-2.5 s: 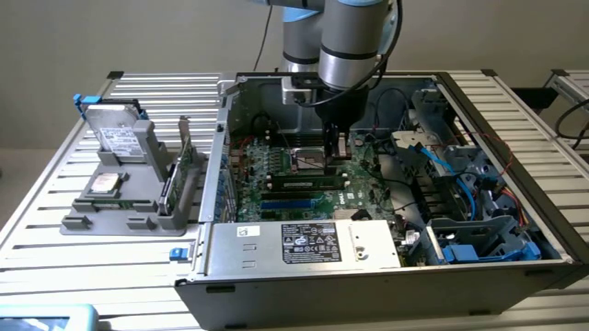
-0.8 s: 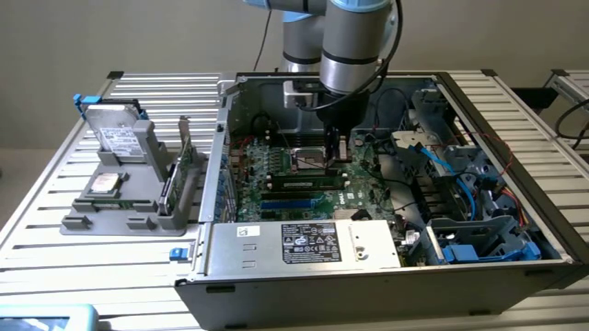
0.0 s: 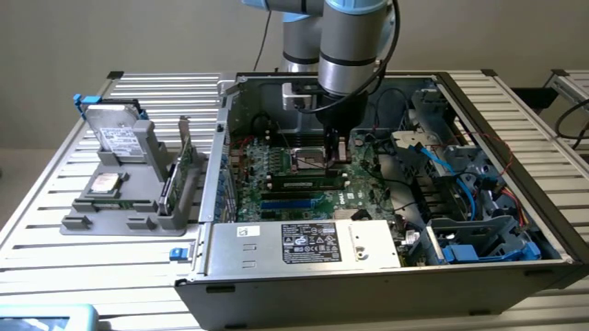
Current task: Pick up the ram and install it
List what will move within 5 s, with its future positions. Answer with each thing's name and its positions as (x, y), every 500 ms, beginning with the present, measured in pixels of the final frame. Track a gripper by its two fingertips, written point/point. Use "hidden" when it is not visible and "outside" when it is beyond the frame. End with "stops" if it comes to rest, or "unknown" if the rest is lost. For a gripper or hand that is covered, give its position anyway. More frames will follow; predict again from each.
gripper: (331, 176)/(331, 176) (330, 176)/(330, 176) (330, 177)/(330, 177) (330, 177)/(330, 177) (330, 178)/(330, 178) (330, 178)/(330, 178) (330, 178)/(330, 178) (330, 175)/(330, 175) (322, 174)/(322, 174) (312, 175)/(312, 175) (305, 175)/(305, 175)

